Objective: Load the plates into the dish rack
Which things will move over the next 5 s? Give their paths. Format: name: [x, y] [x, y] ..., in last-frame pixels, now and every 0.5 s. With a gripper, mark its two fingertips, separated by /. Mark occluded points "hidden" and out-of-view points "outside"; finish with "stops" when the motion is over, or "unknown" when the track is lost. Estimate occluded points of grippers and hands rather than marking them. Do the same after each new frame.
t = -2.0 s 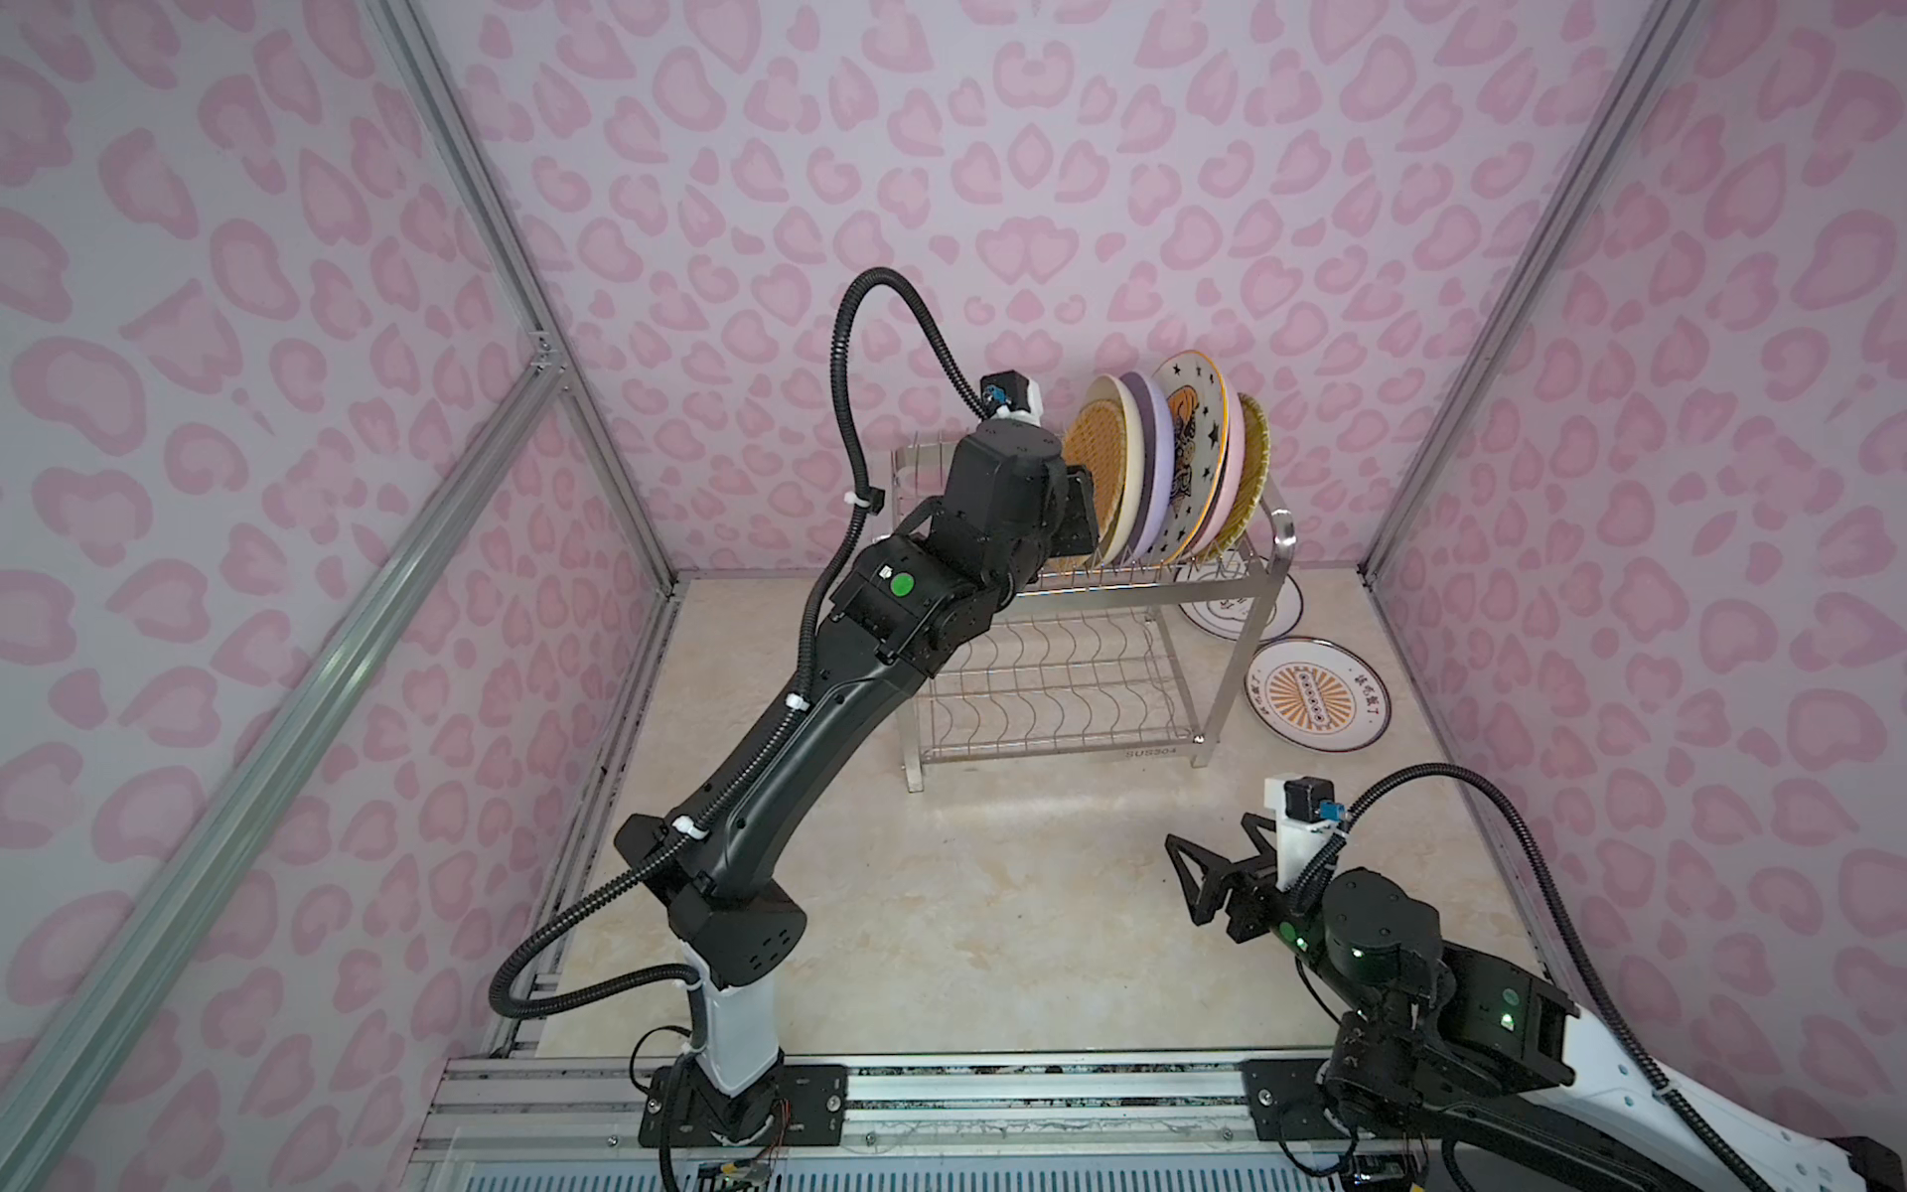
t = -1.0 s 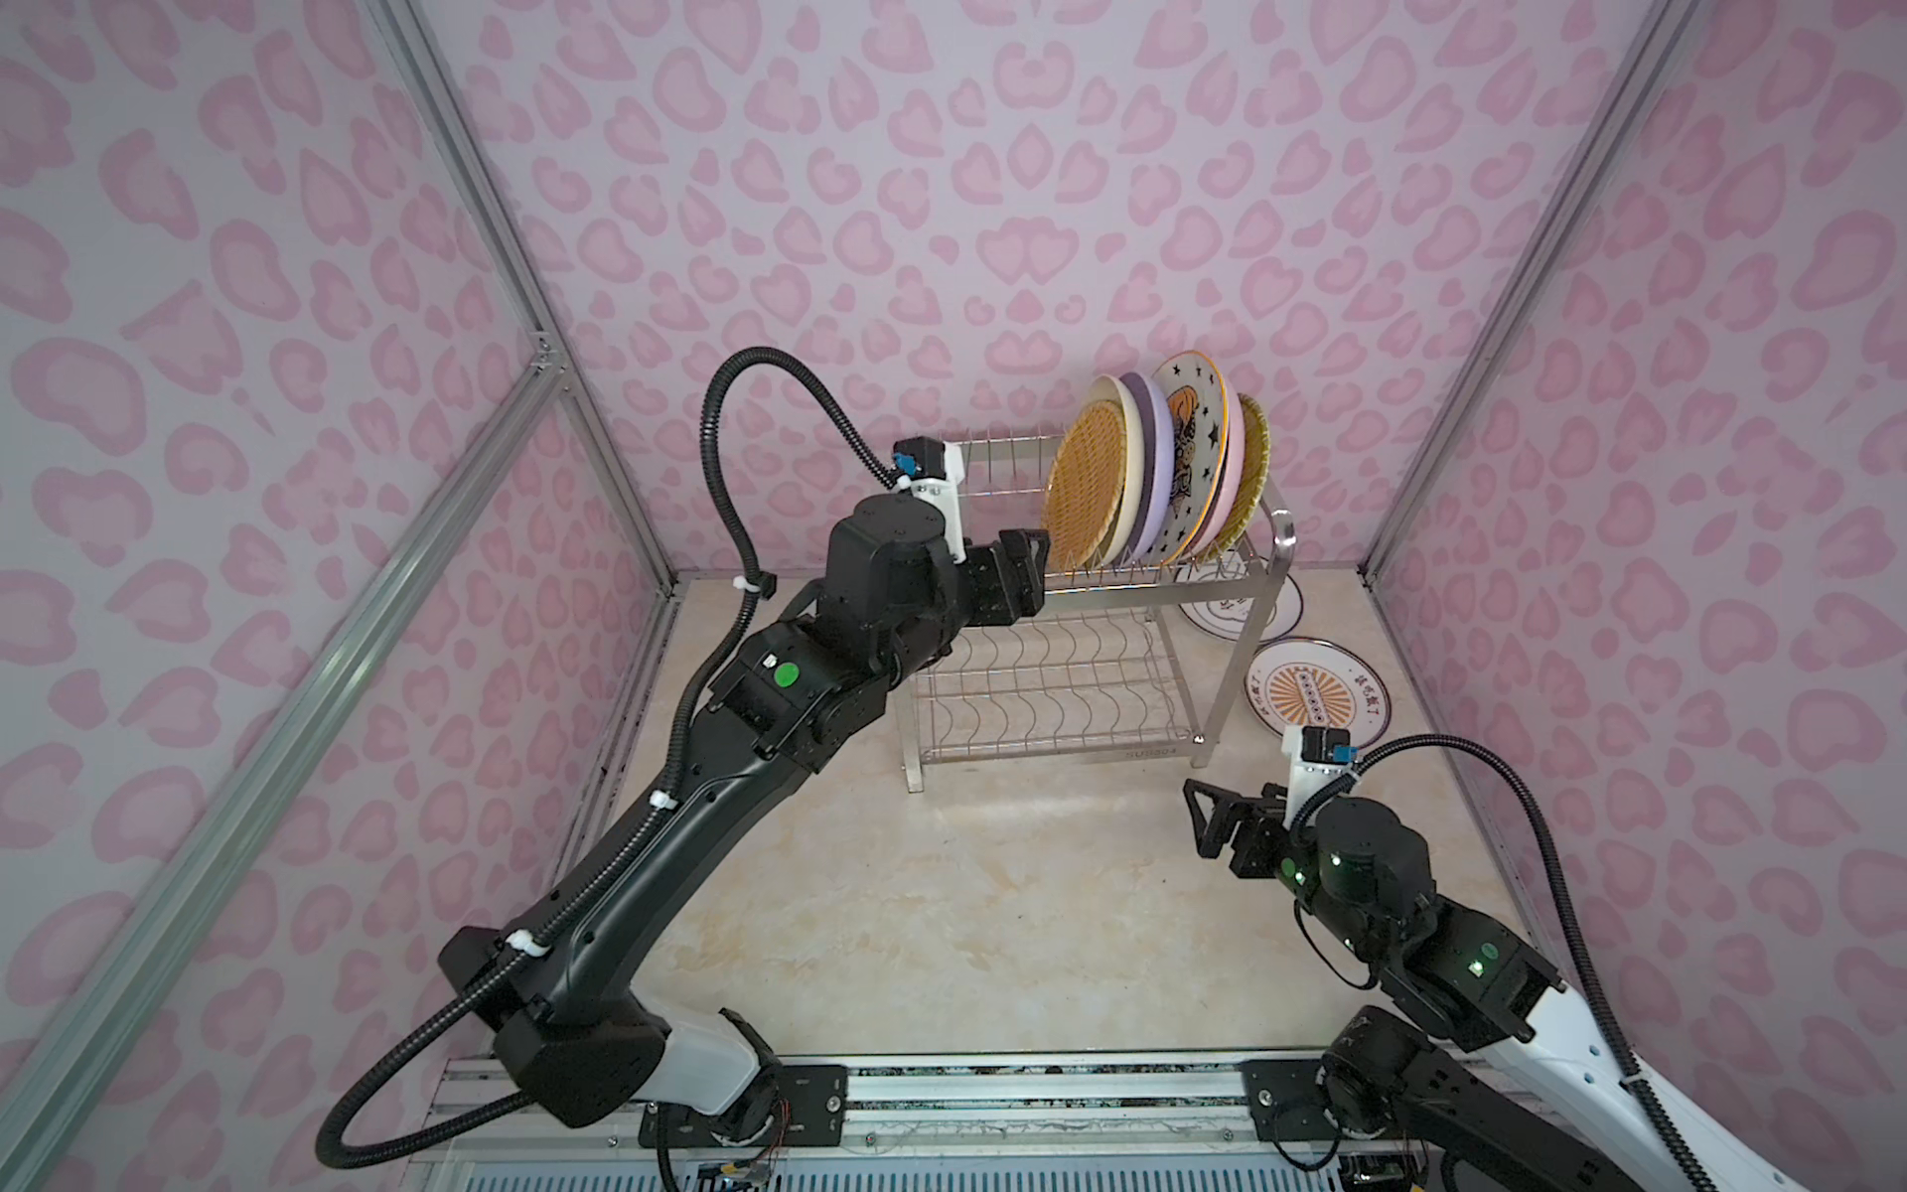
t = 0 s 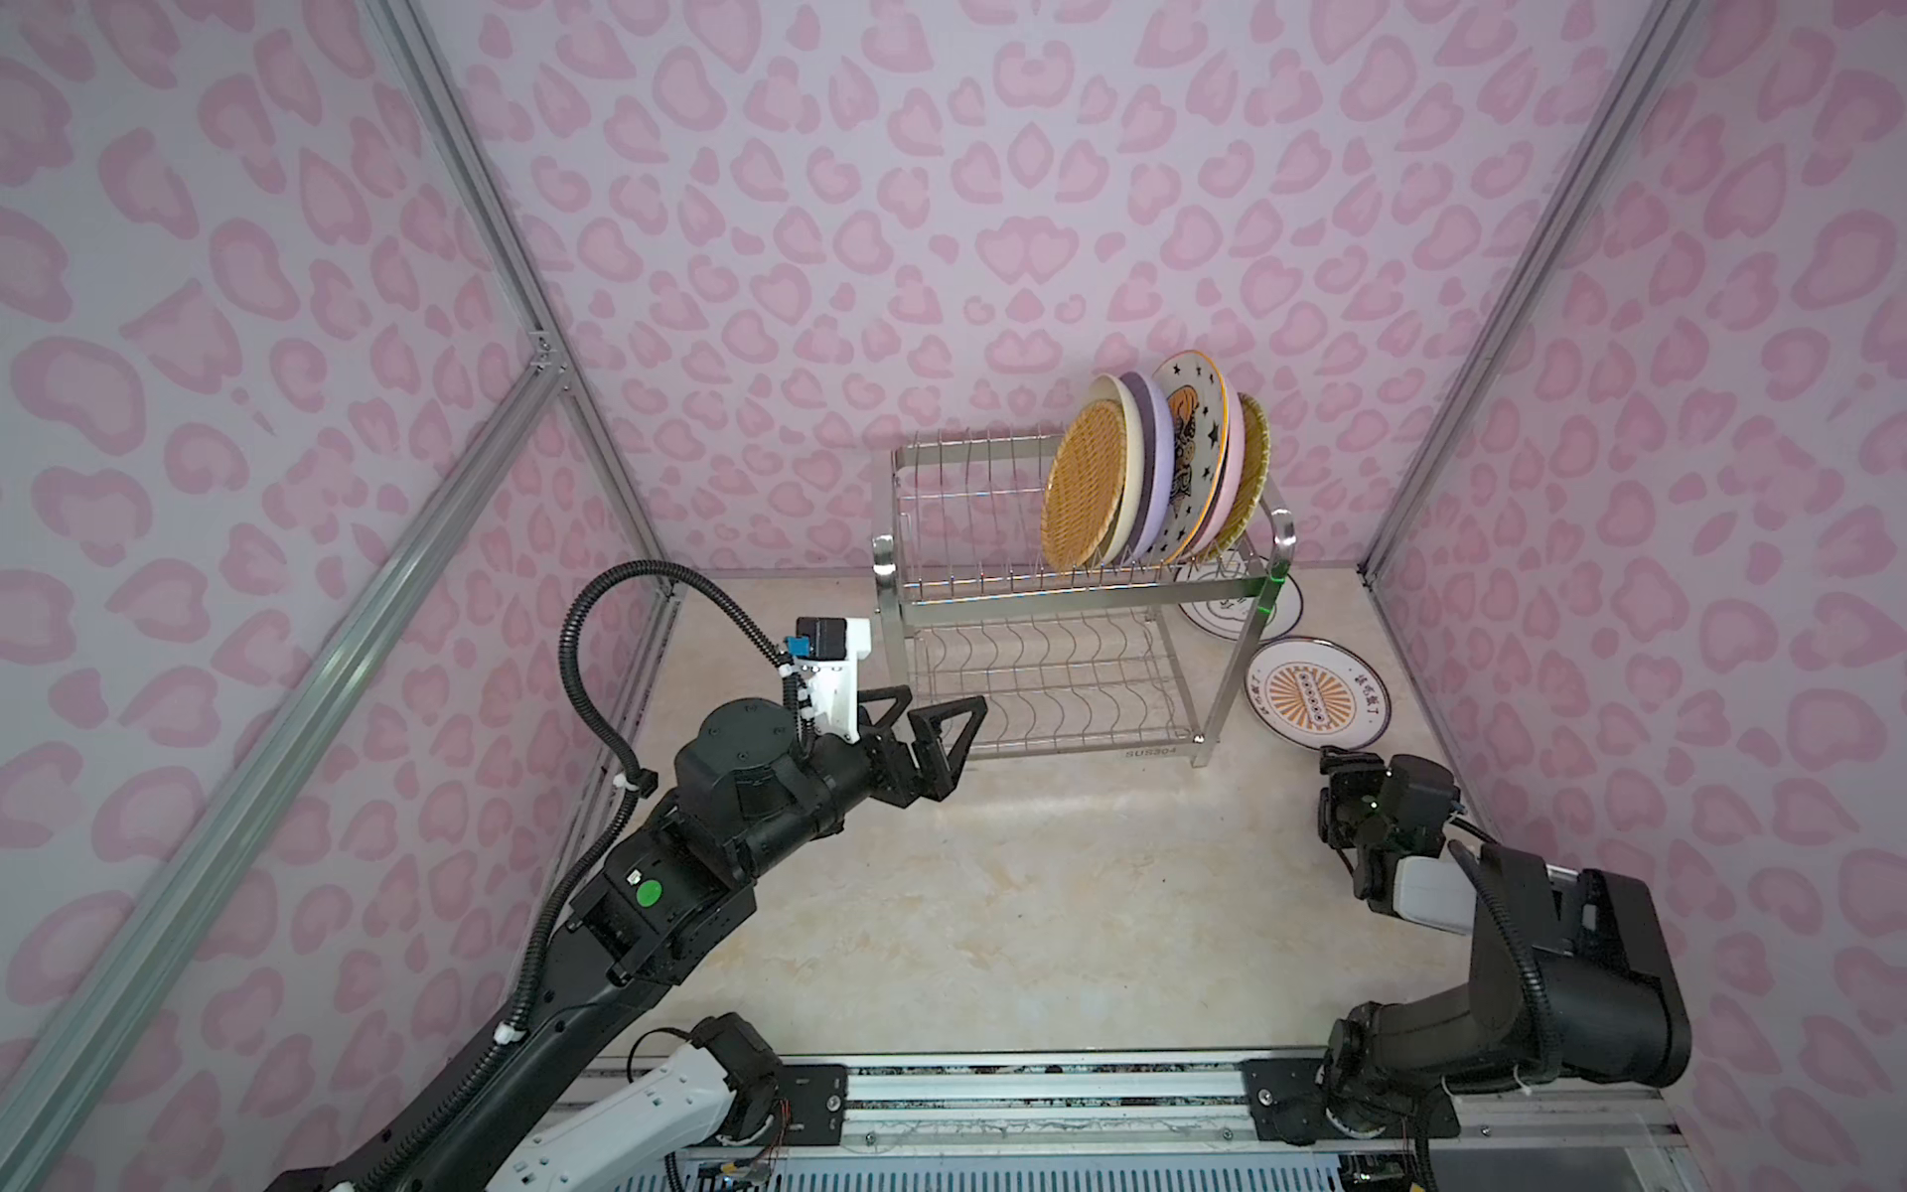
white plate with orange sunburst: [1317, 691] [1317, 691] [1317, 691] [1321, 686] [1326, 681] [1340, 678] [1396, 676] [1446, 636] [1495, 551] [1521, 482] [1424, 489]
robot's right gripper: [1326, 747]/[1324, 790] [1331, 725]/[1322, 762] [1333, 718]/[1323, 749] [1333, 718]/[1325, 741] [1327, 721]/[1323, 731] [1331, 736]/[1330, 739] [1410, 729]/[1410, 732] [1451, 710]/[1451, 713] [1526, 609]/[1527, 613] [1547, 579]/[1550, 582] [1464, 551]/[1469, 552]

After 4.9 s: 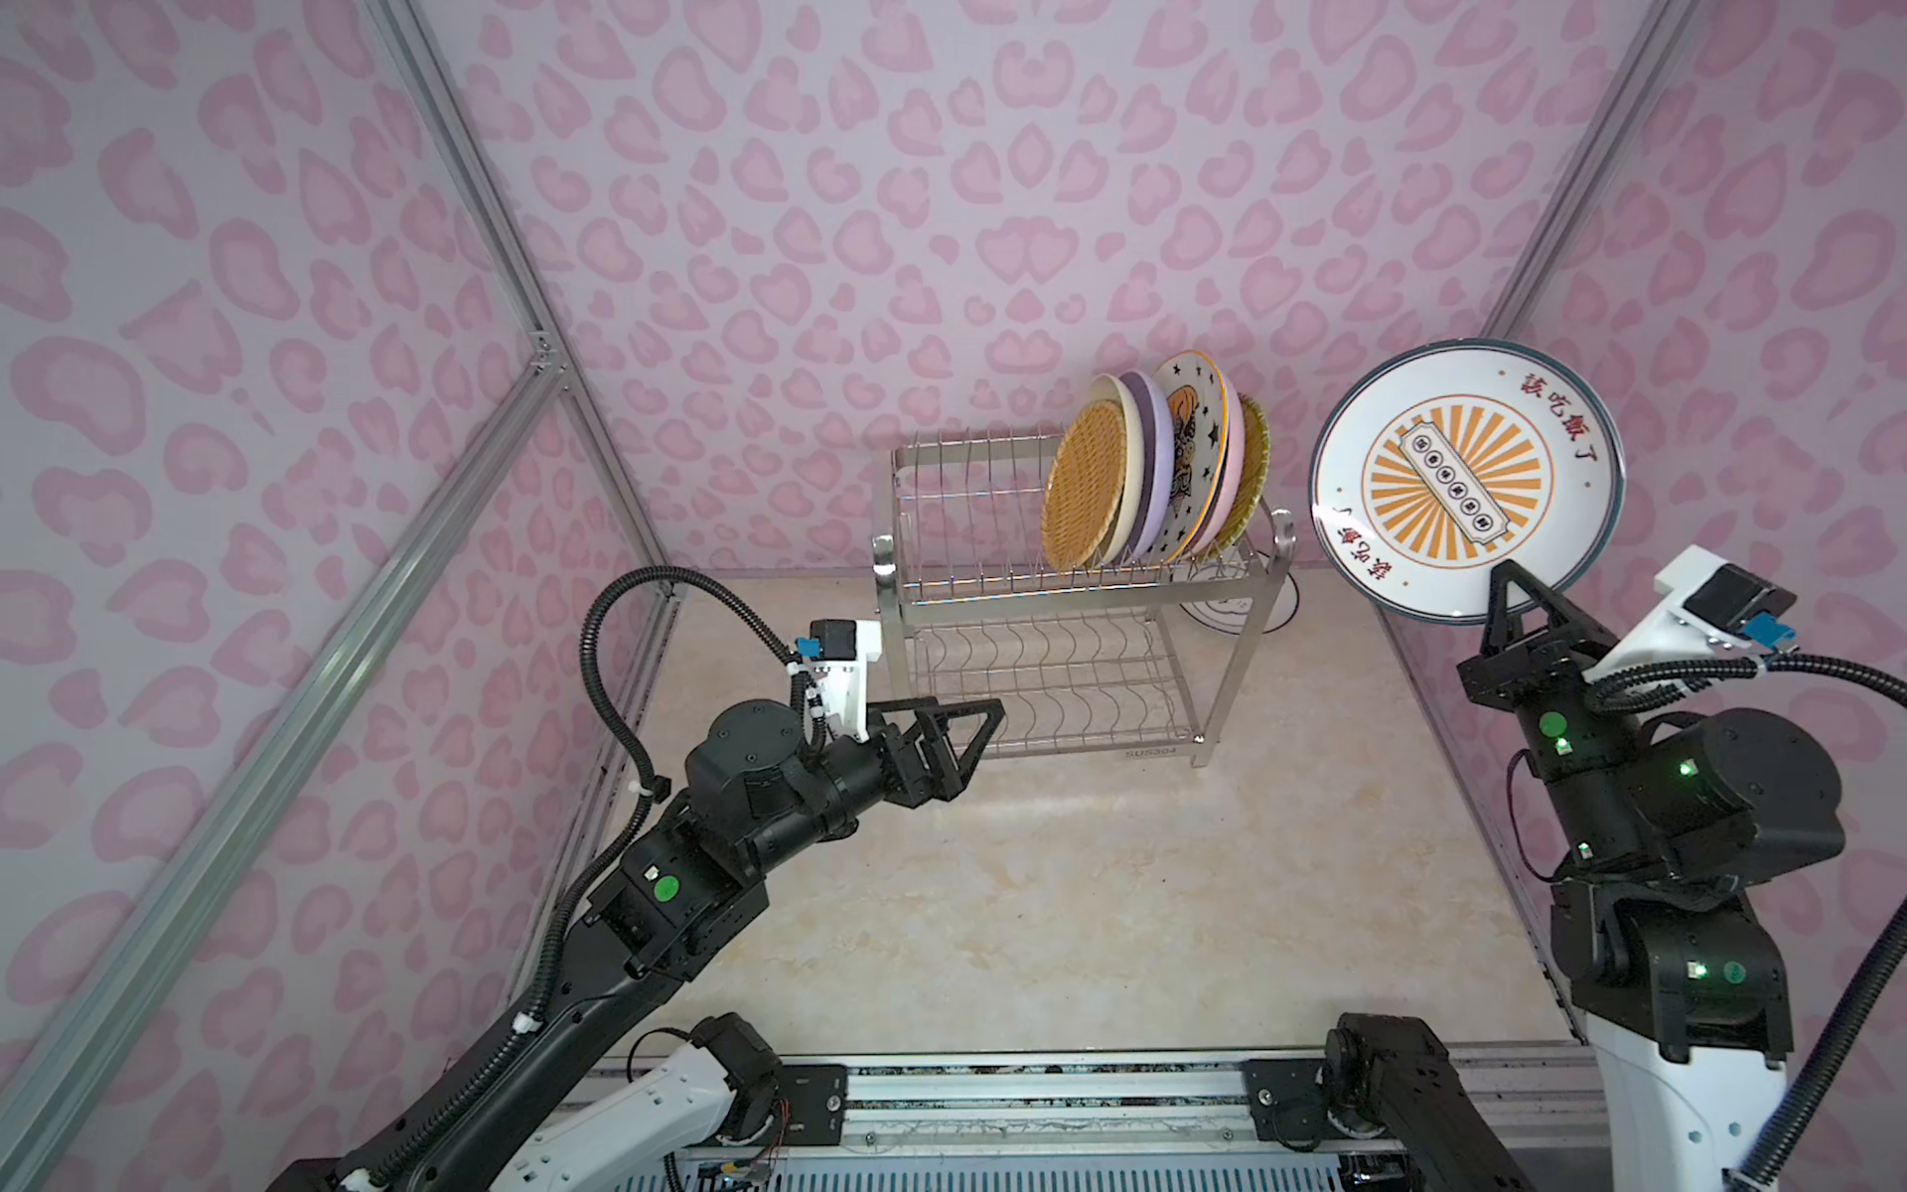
white plate with orange sunburst: [1466, 480] [1257, 527] [1133, 586] [1092, 627] [1090, 634] [1082, 642] [1072, 640] [1054, 578] [1009, 477] [997, 439] [1016, 445]
robot's left gripper: [940, 703]/[1000, 707] [941, 675]/[993, 681] [942, 626]/[948, 625] [1005, 633]/[992, 599] [1009, 612]/[994, 582] [1015, 606]/[1008, 586] [1006, 615]/[1004, 605] [1006, 590]/[1006, 586] [968, 466]/[972, 464] [1020, 452]/[1026, 451] [1039, 463]/[1046, 463]
robot's right gripper: [1499, 563]/[1503, 565] [1312, 565]/[1318, 563] [1201, 638]/[1207, 635] [1174, 665]/[1180, 663] [1174, 666]/[1180, 664] [1151, 678]/[1157, 676] [1146, 685]/[1151, 683] [1112, 698]/[1207, 663] [1268, 662]/[1411, 625] [1253, 687]/[1370, 662] [1233, 708]/[1339, 683]

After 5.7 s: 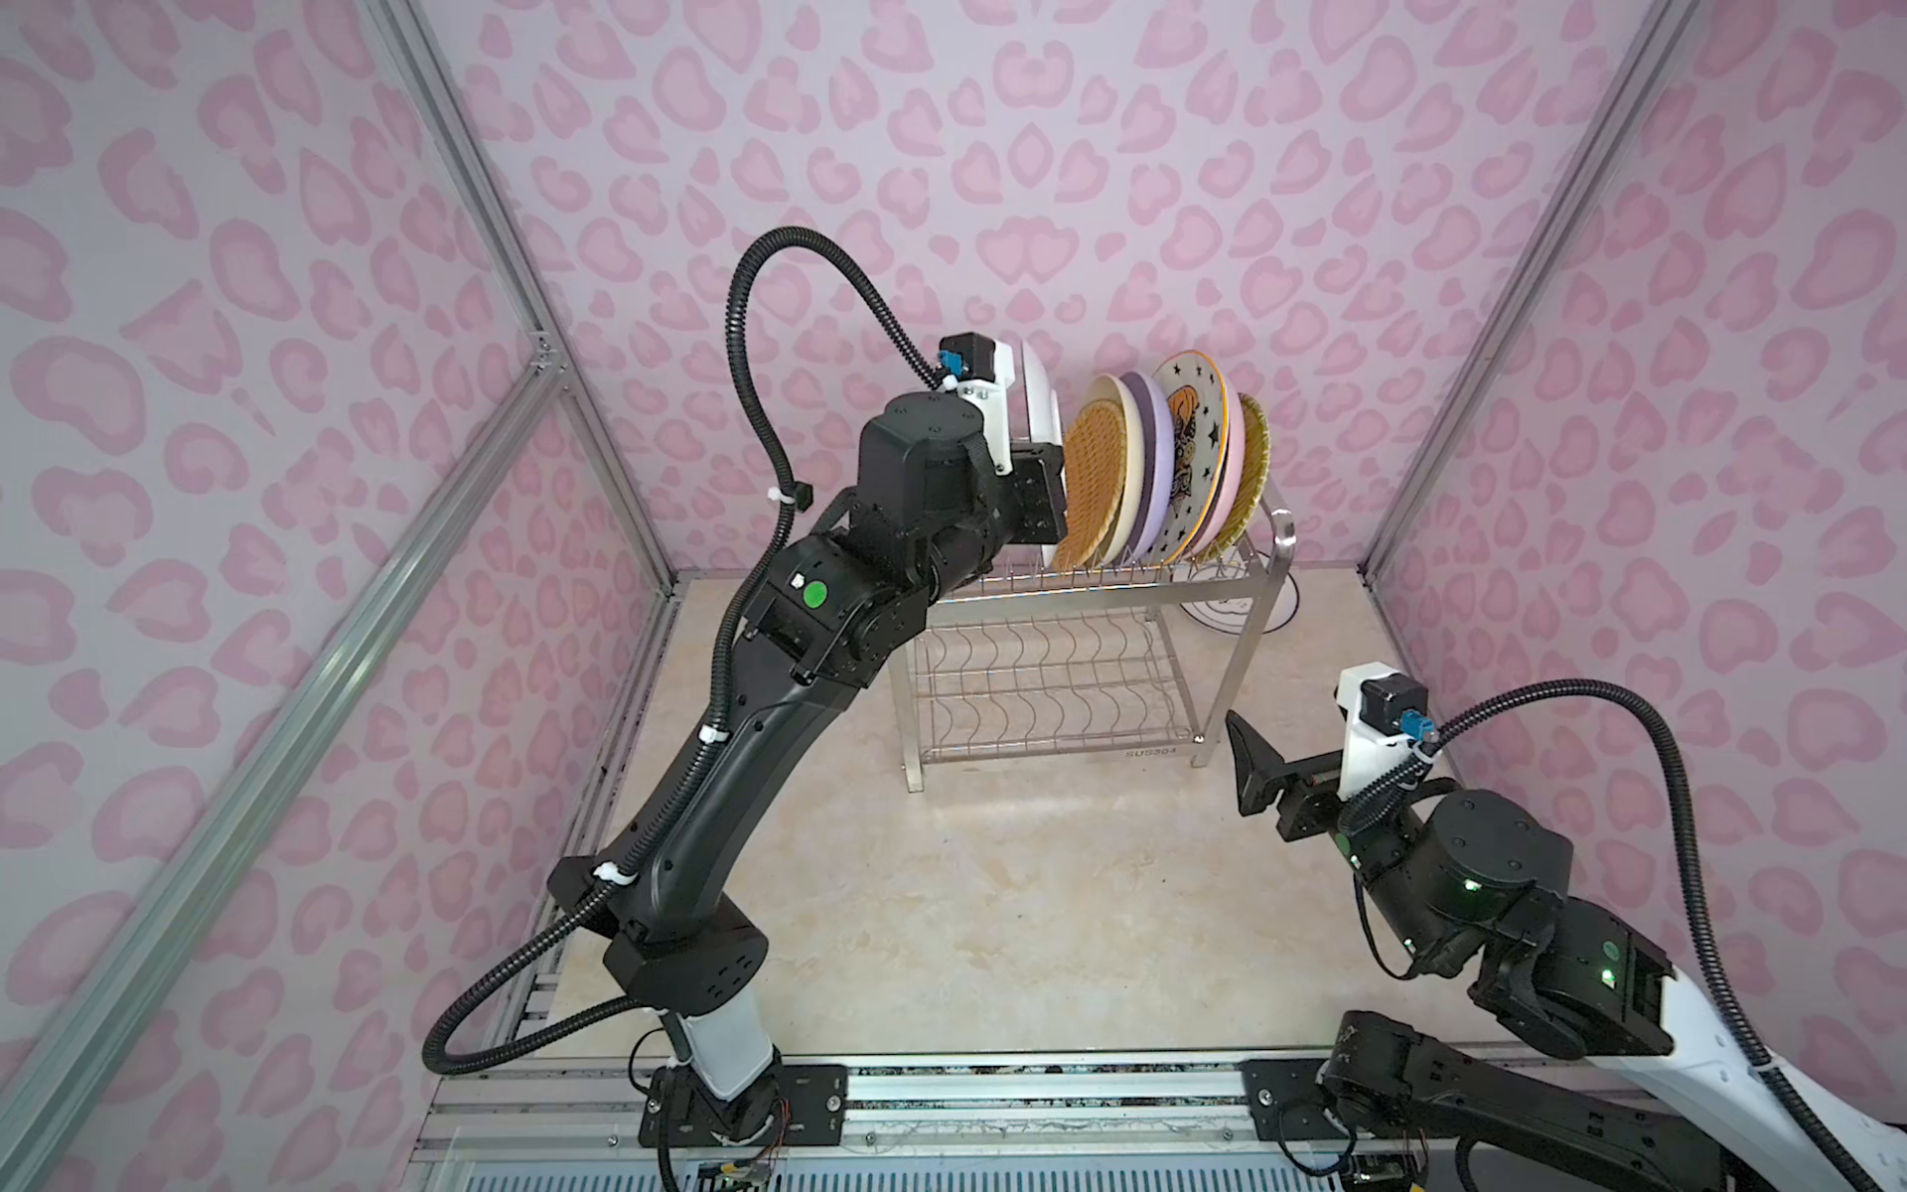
robot's left gripper: [1057, 454]/[1063, 453] [1064, 467]/[1071, 466] [1069, 472]/[1075, 472] [1057, 468]/[1069, 468] [1048, 468]/[1081, 465] [1015, 445]/[1070, 439] [945, 521]/[1031, 522] [896, 632]/[964, 657] [898, 713]/[959, 739] [909, 736]/[967, 757] [916, 733]/[974, 751]
robot's right gripper: [1231, 714]/[1334, 690] [1223, 721]/[1324, 697] [1217, 731]/[1316, 706] [1220, 732]/[1318, 709] [1221, 735]/[1319, 713] [1229, 728]/[1327, 710] [1323, 659]/[1416, 685] [1375, 658]/[1396, 723] [1307, 632]/[1307, 685] [1290, 628]/[1288, 670] [1277, 612]/[1275, 646]

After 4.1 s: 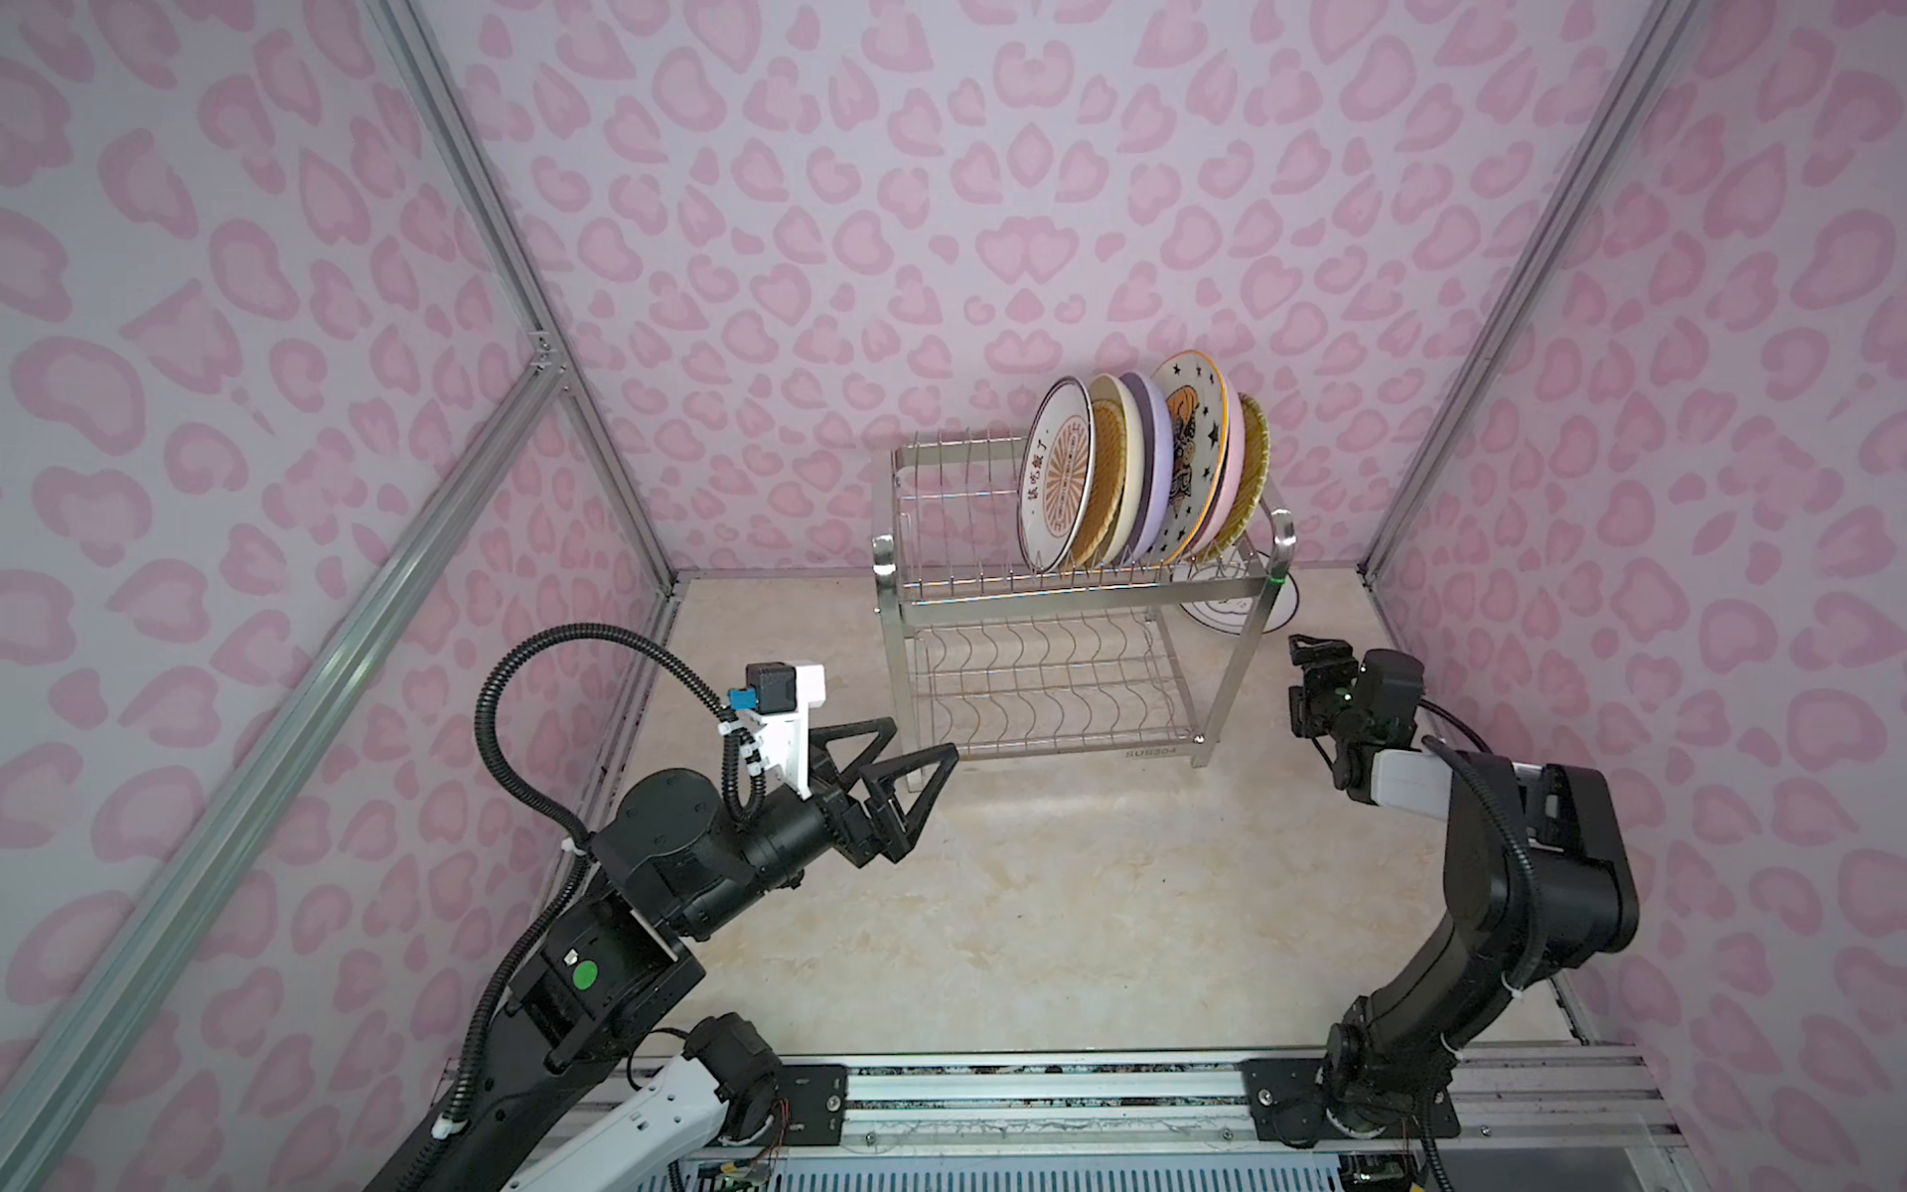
white plate with dark rim and characters: [1236, 590] [1236, 590] [1236, 590] [1236, 589] [1236, 585] [1240, 585] [1251, 603] [1283, 633] [1360, 655] [1452, 645] [1527, 603]
robot's left gripper: [898, 724]/[957, 750] [914, 736]/[972, 755] [916, 733]/[973, 750] [911, 734]/[968, 749] [907, 736]/[965, 751] [914, 735]/[974, 748] [915, 735]/[975, 748] [915, 733]/[976, 745] [922, 738]/[980, 750] [960, 752]/[1007, 767] [978, 743]/[1021, 757]
robot's right gripper: [1296, 636]/[1295, 685] [1289, 623]/[1286, 662] [1270, 609]/[1268, 642] [1256, 606]/[1254, 631] [1253, 618]/[1252, 625] [1252, 619]/[1252, 621] [1263, 651]/[1263, 653] [1294, 673]/[1294, 676] [1370, 725]/[1370, 728] [1448, 720]/[1450, 723] [1551, 677]/[1553, 681]

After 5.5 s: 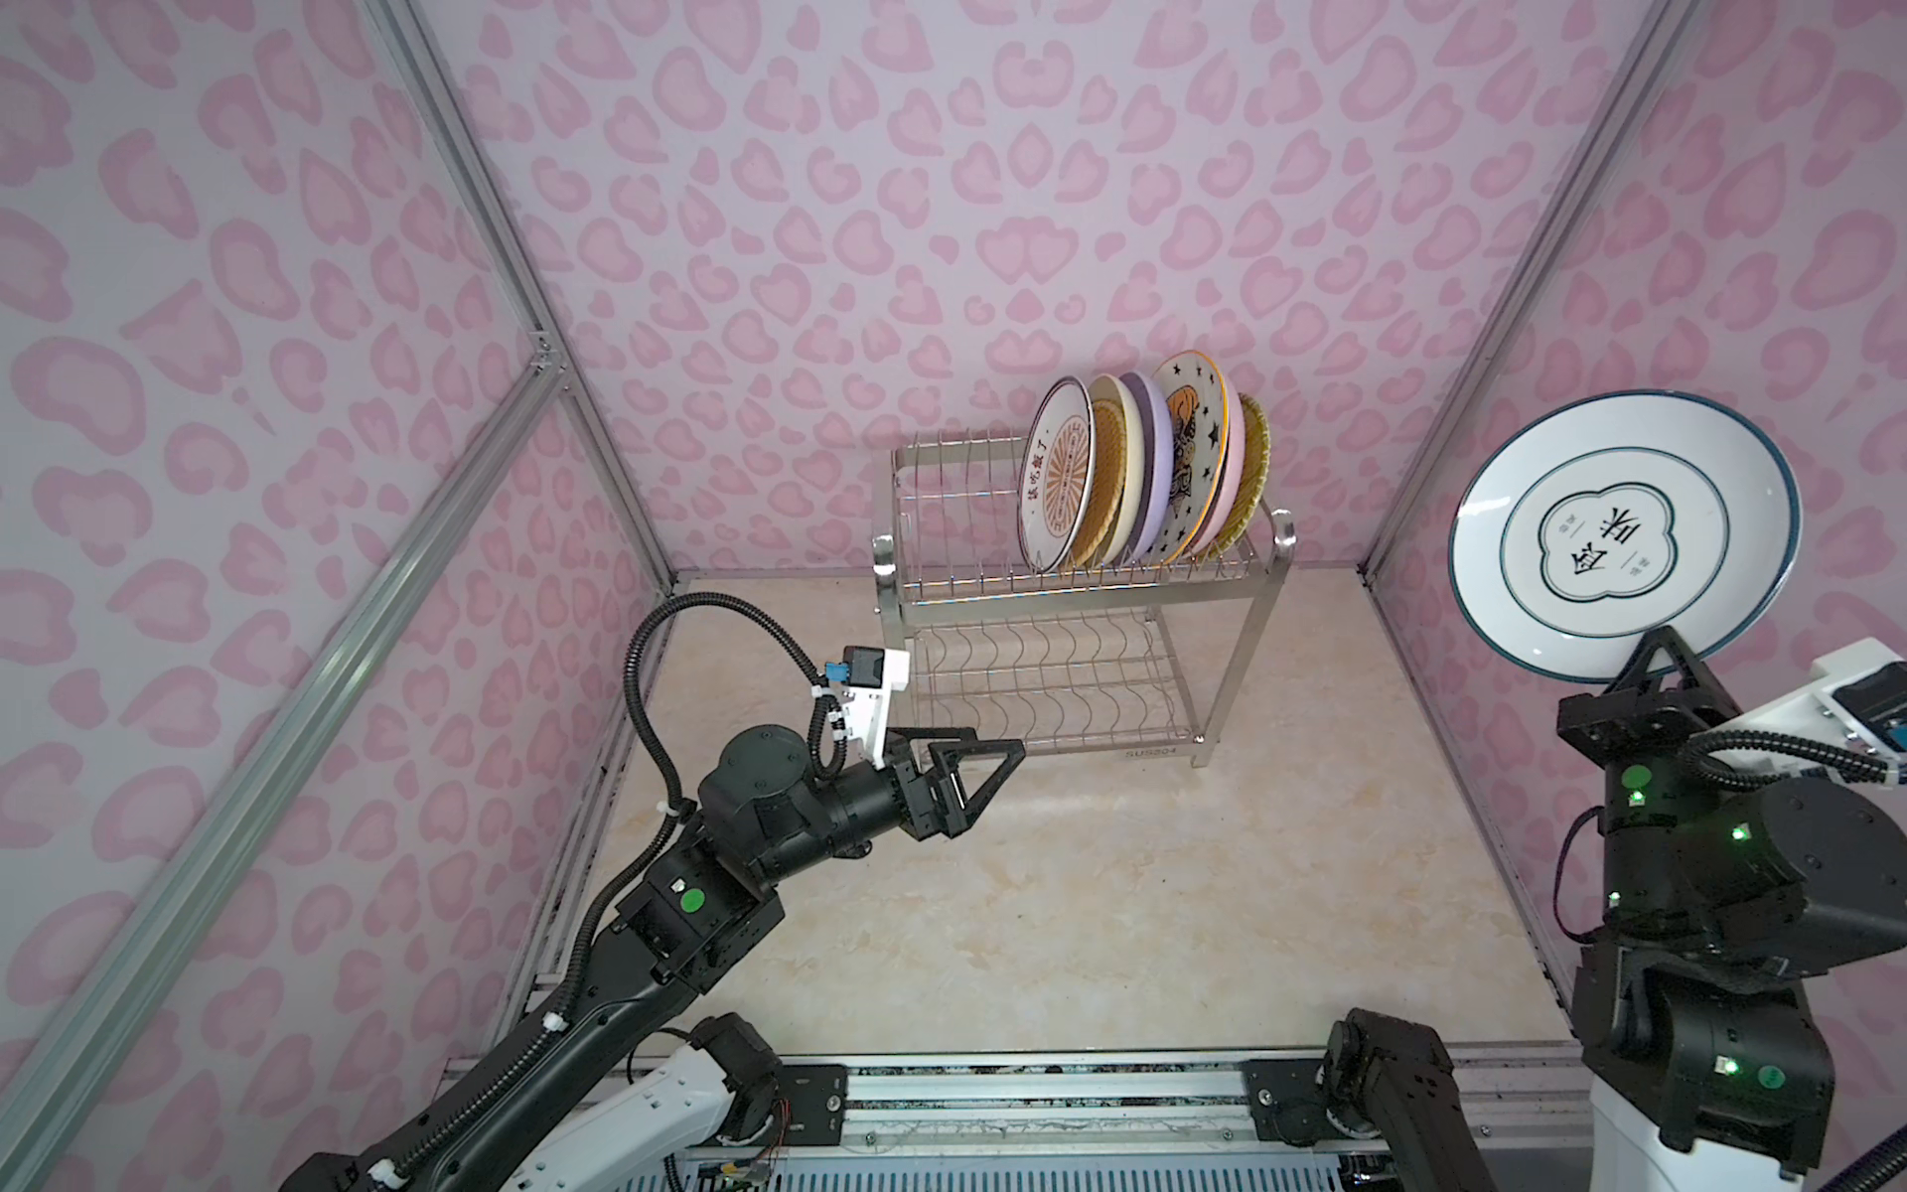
white plate with dark rim and characters: [1624, 536] [1558, 443] [1362, 359] [1119, 369] [1020, 421] [998, 448] [989, 422] [955, 353] [982, 404] [996, 444] [998, 457]
robot's left gripper: [978, 735]/[1022, 750] [991, 696]/[1037, 705] [1015, 630]/[1061, 638] [890, 563]/[931, 574] [927, 452]/[929, 407] [936, 447]/[930, 425] [938, 435]/[936, 430] [889, 337]/[890, 334] [982, 411]/[987, 409] [1003, 445]/[1009, 445] [1012, 460]/[1017, 460]
robot's right gripper: [1655, 627]/[1660, 631] [1635, 551]/[1640, 554] [1411, 386]/[1418, 386] [1169, 419]/[1176, 415] [1092, 460]/[1098, 457] [1060, 484]/[1064, 482] [1049, 502]/[1074, 491] [1141, 555]/[1289, 492] [1283, 581]/[1405, 556] [1269, 619]/[1380, 595] [1260, 627]/[1368, 603]

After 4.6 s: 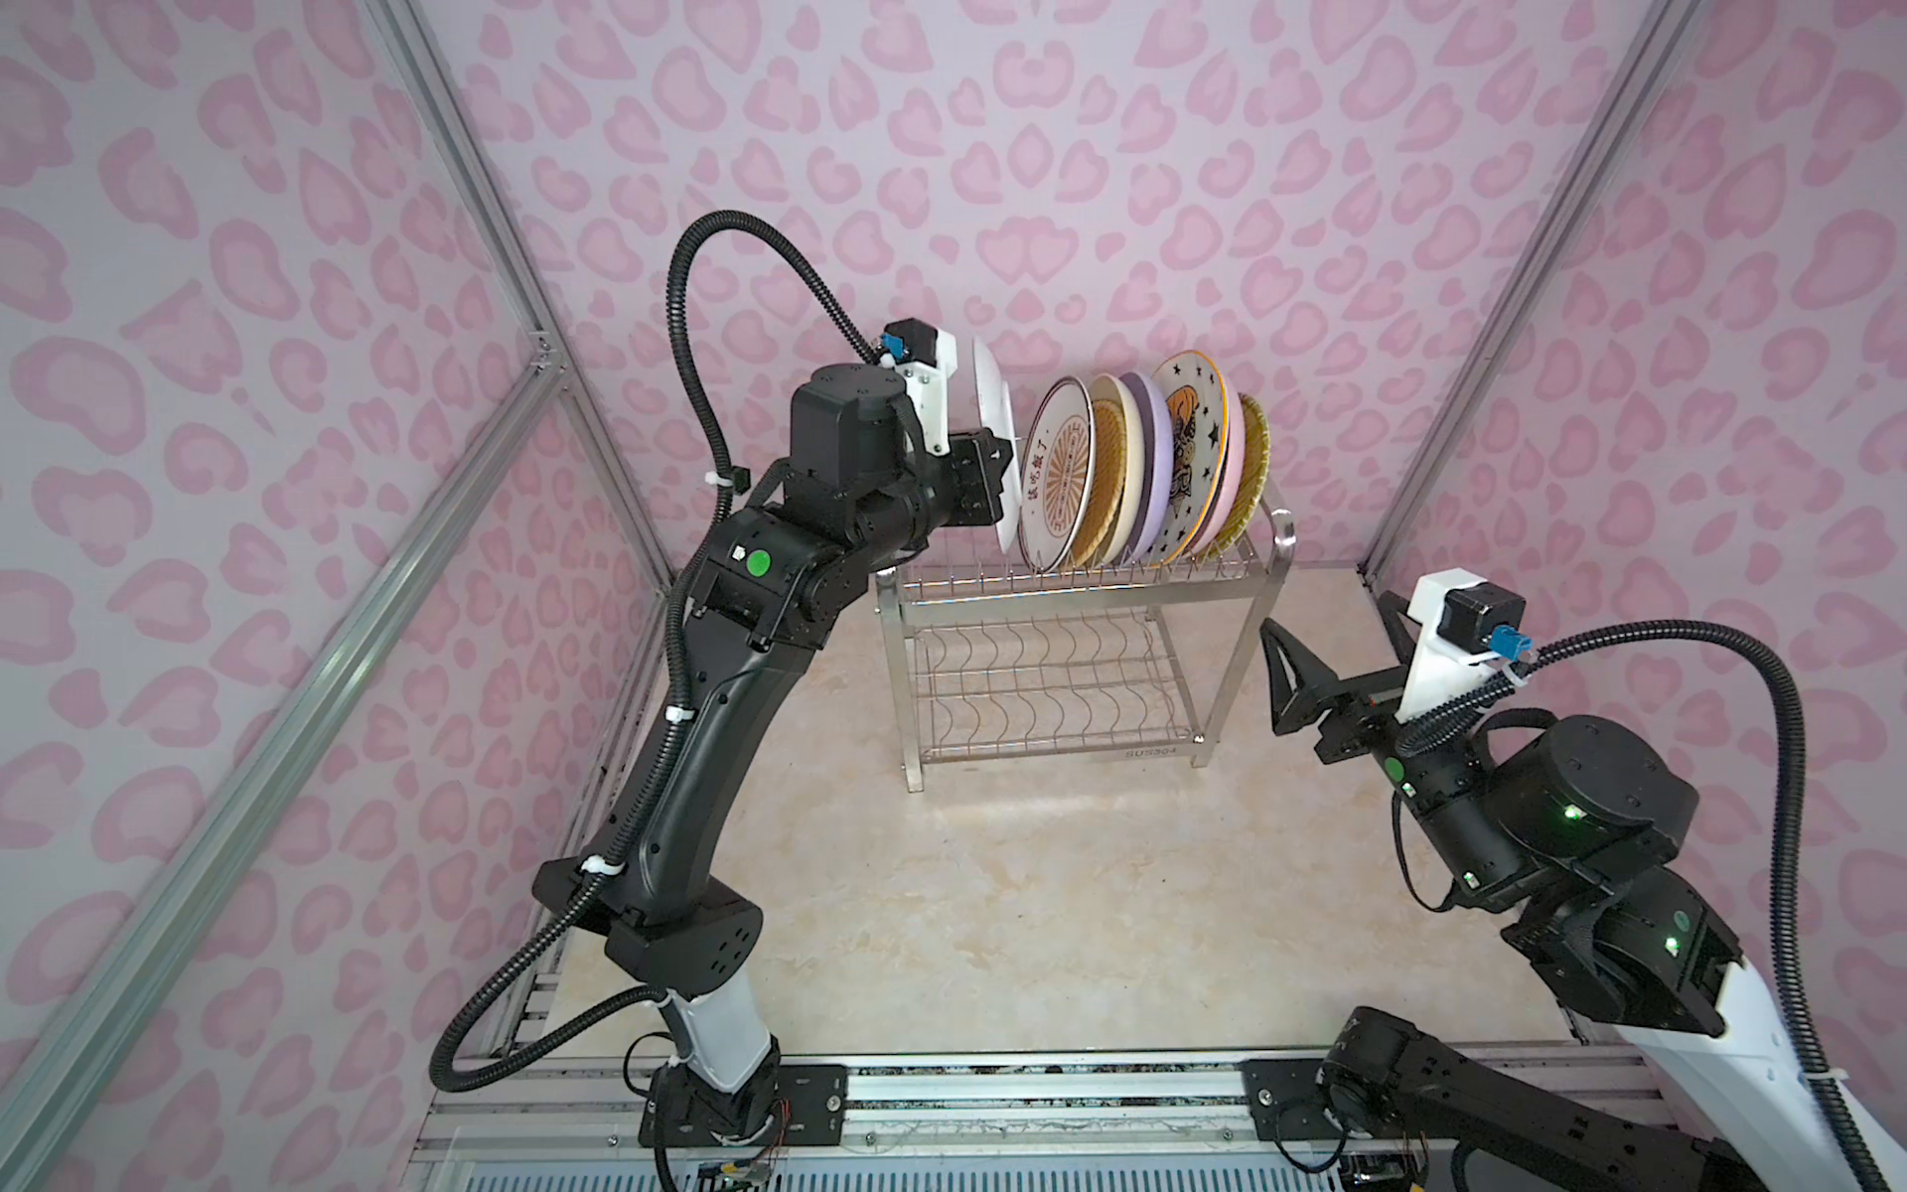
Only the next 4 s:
white plate with dark rim and characters: [995, 447] [998, 459] [1010, 468] stops
robot's left gripper: [1005, 448]/[1011, 448] [1015, 460]/[1020, 459] [1027, 464]/[1033, 464] [1025, 469]/[1037, 467] [999, 460]/[1050, 454] [902, 518]/[989, 517] [701, 732]/[789, 700] [665, 814]/[739, 774] [690, 757]/[764, 732]
robot's right gripper: [1266, 622]/[1377, 597] [1254, 630]/[1361, 606] [1245, 637]/[1350, 612] [1244, 641]/[1347, 617] [1246, 642]/[1348, 619] [1289, 631]/[1397, 623] [1342, 706]/[1424, 748] [1314, 749]/[1395, 780] [1287, 719]/[1367, 739]

